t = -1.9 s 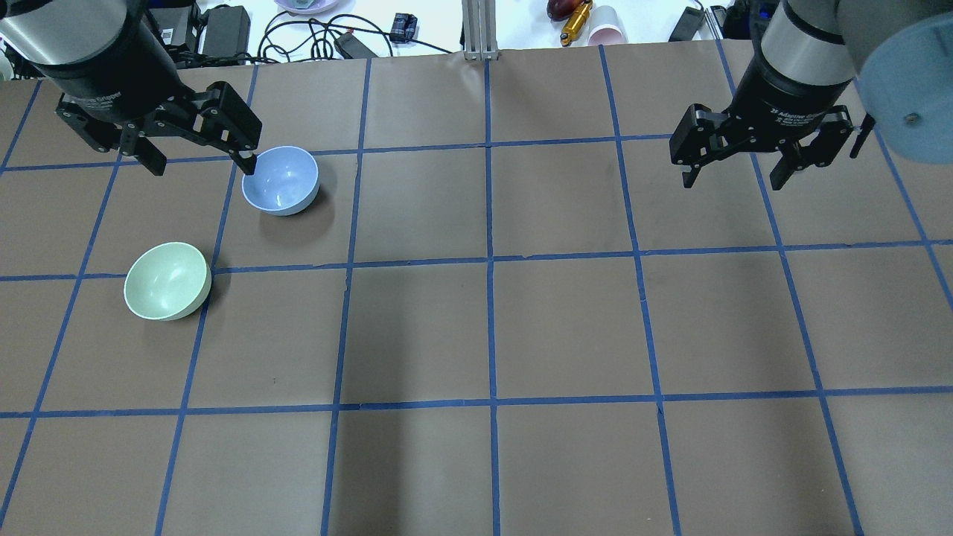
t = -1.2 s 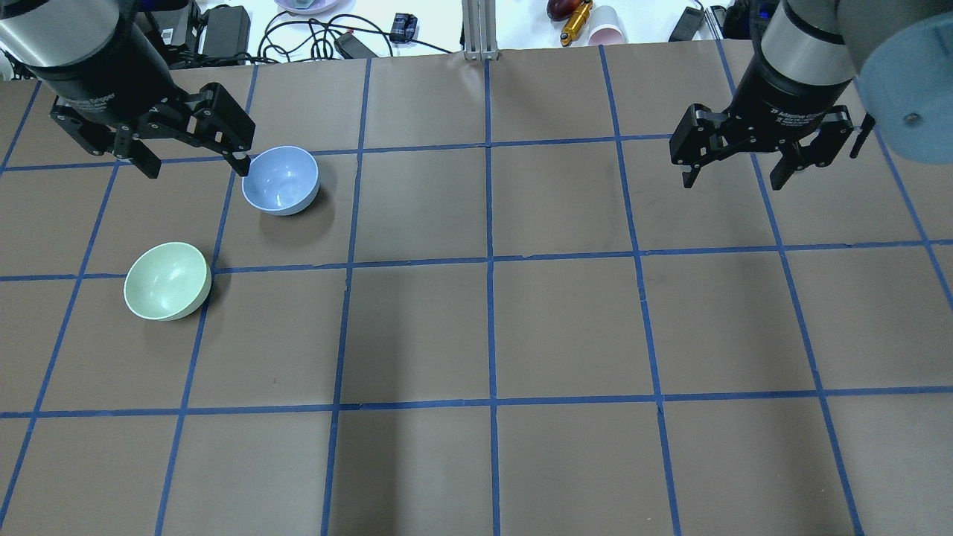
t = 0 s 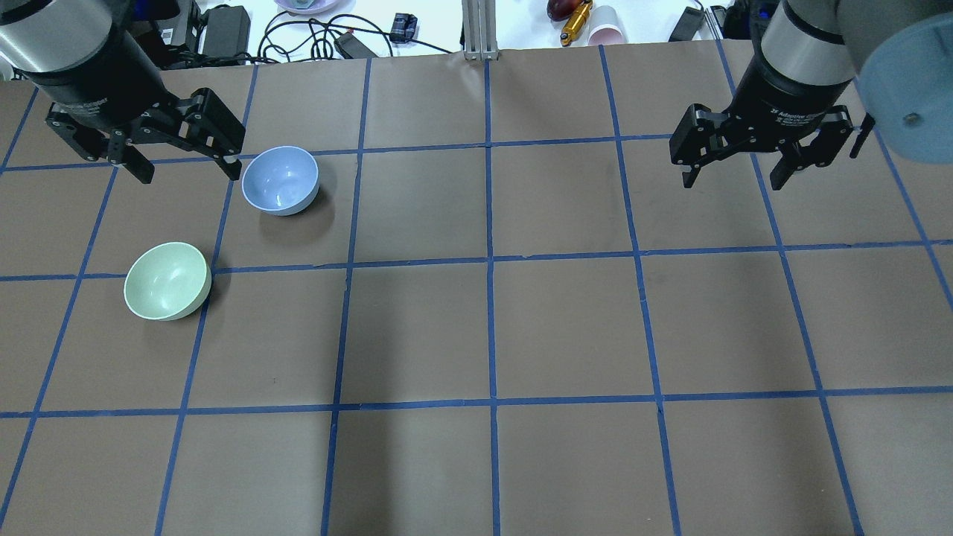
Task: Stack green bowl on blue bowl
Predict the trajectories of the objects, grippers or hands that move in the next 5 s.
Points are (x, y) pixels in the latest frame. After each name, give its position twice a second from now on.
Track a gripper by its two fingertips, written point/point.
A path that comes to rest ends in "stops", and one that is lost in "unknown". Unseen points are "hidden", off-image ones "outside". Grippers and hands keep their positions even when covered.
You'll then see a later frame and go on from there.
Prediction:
robot's left gripper: (159, 175)/(236, 170) (91, 198)/(160, 193) (64, 236)/(116, 233) (74, 260)/(118, 258) (98, 268)/(138, 266) (129, 287)/(166, 279) (134, 292)/(171, 283) (136, 294)/(172, 285) (143, 294)/(171, 288) (156, 292)/(162, 291) (156, 292)/(161, 291)

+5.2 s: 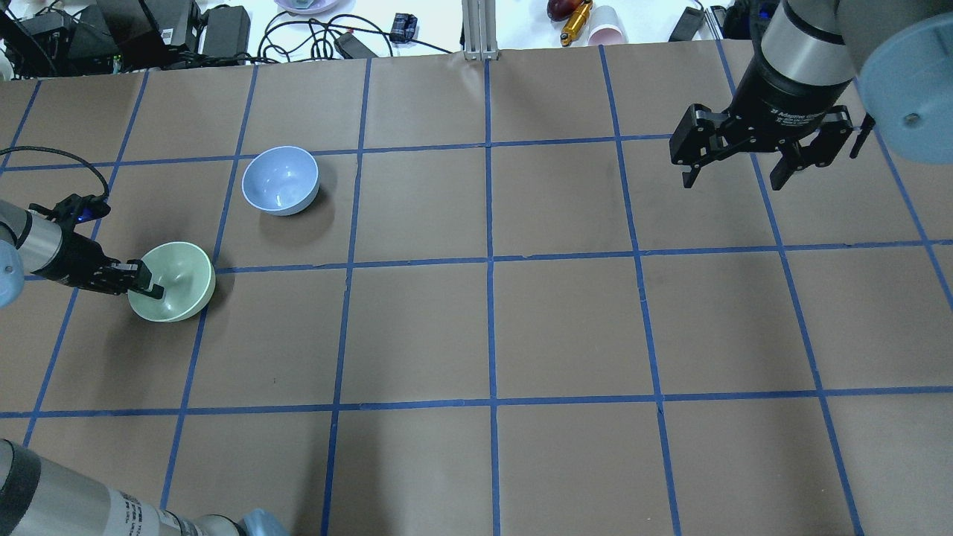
green bowl: (171, 281) (166, 280) (147, 257) (136, 216) (182, 173) (235, 130) (252, 132) (265, 135) (267, 141) (270, 146) (272, 157)
robot's left gripper: (156, 292)/(161, 291) (148, 288)/(152, 287) (132, 272)/(136, 271) (119, 228)/(123, 227) (170, 188)/(174, 186) (211, 153)/(215, 151) (229, 146)/(233, 144) (244, 158)/(247, 155) (247, 165)/(250, 163) (246, 168)/(249, 166) (234, 173)/(251, 162)

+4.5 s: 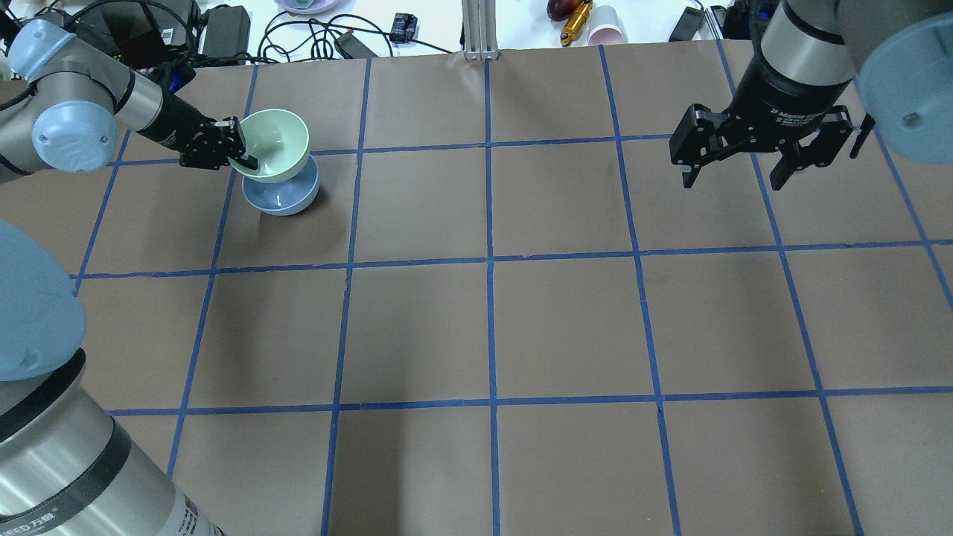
green bowl: (270, 146) (272, 156) (275, 167) (277, 174) stops
robot's left gripper: (246, 168)/(249, 165) (234, 173)/(251, 163) (200, 163)/(240, 141) (196, 142)/(248, 125) (198, 134)/(260, 117) (222, 142)/(292, 133) (209, 150)/(284, 144) (203, 152)/(279, 149) (194, 152)/(271, 149) stops

